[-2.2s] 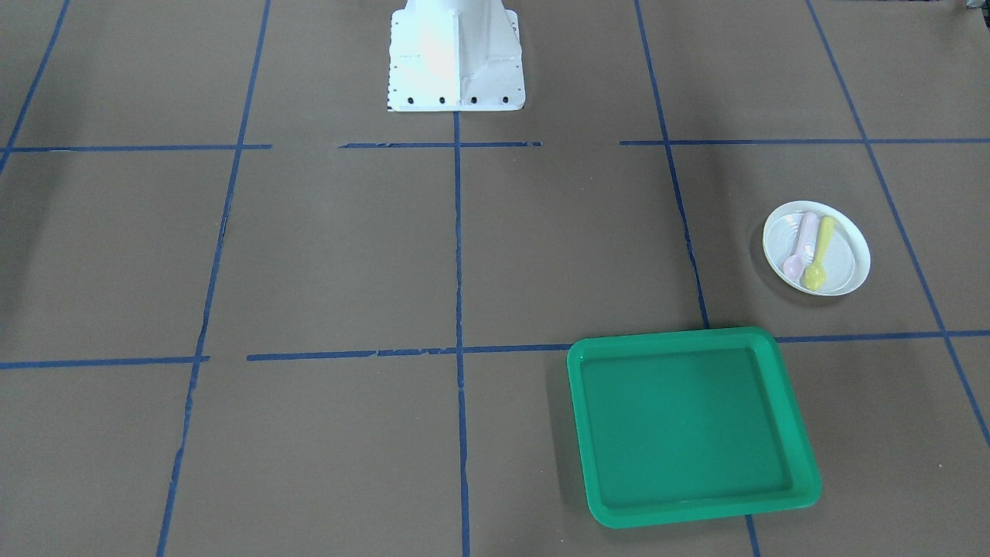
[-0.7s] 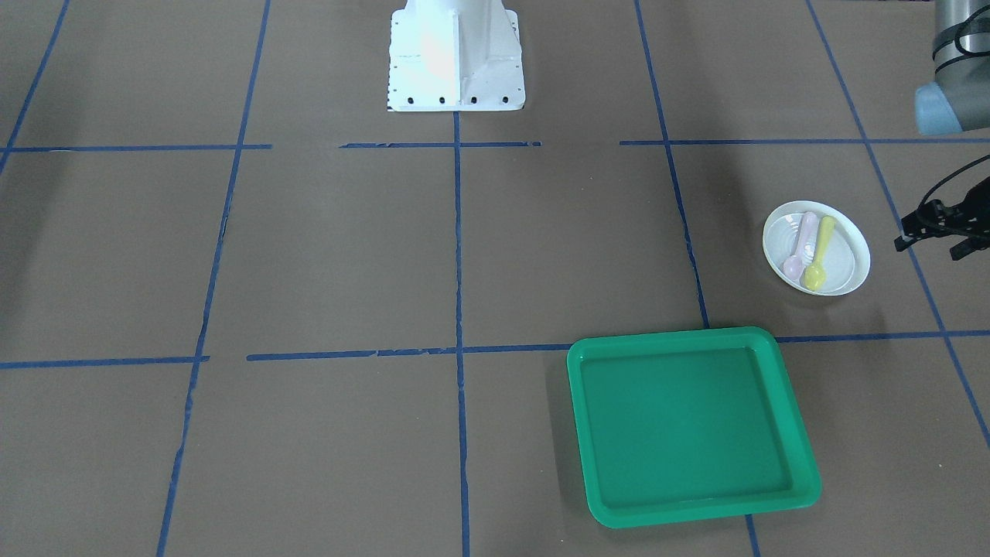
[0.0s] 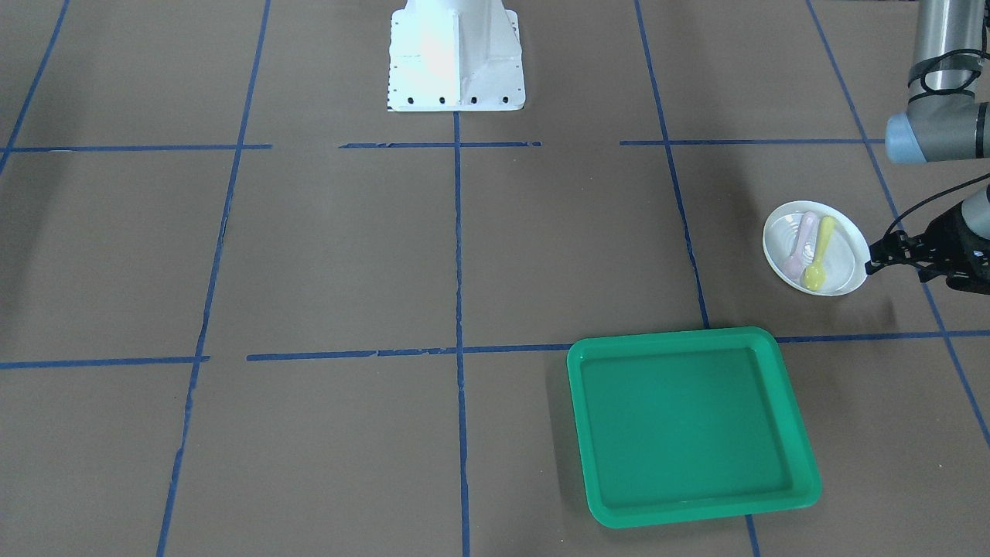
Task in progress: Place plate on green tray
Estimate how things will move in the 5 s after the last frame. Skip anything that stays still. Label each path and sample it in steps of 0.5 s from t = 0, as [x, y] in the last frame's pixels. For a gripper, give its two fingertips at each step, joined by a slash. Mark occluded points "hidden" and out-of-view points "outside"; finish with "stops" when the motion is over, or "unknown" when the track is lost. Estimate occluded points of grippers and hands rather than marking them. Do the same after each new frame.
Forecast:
white plate: [815, 248] [815, 248] [815, 248] [815, 248] [808, 244] [798, 239] [789, 234] [778, 256] [766, 279] [738, 330] [715, 374]
yellow spoon: [818, 255] [818, 255] [818, 255] [818, 255] [811, 250] [802, 243] [792, 237] [781, 259] [770, 280] [740, 331] [716, 374]
pink spoon: [800, 248] [800, 248] [800, 248] [800, 248] [792, 246] [782, 245] [772, 243] [760, 267] [748, 291] [722, 343] [702, 389]
black robot gripper: [869, 265]/[868, 272] [856, 265]/[855, 272] [847, 265]/[845, 272] [847, 268]/[846, 274] [845, 261]/[844, 266] [841, 250]/[840, 255] [837, 239]/[837, 245] [830, 259]/[830, 264] [823, 279]/[823, 283] [792, 324]/[792, 329] [766, 360]/[766, 365]

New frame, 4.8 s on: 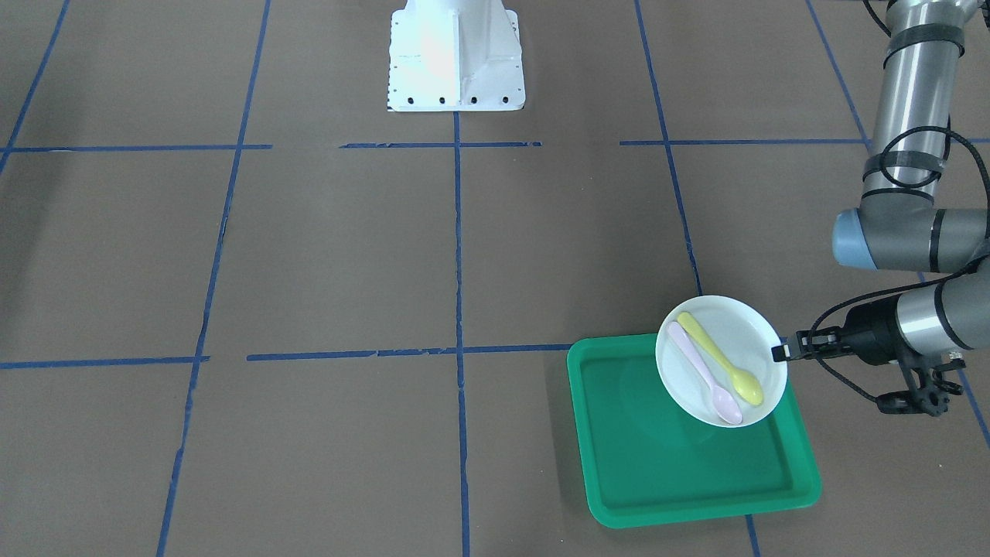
white plate: [721, 360] [707, 392] [693, 424] stops
yellow spoon: [722, 360] [708, 391] [693, 421] stops
pink spoon: [707, 374] [695, 408] [683, 442] stops
black robot gripper: [773, 351]/[773, 356] [756, 372]/[757, 377] [739, 393]/[741, 397] [735, 389]/[736, 394] [743, 380]/[743, 386] [828, 347]/[828, 354] [912, 314]/[914, 321] outside outside outside outside

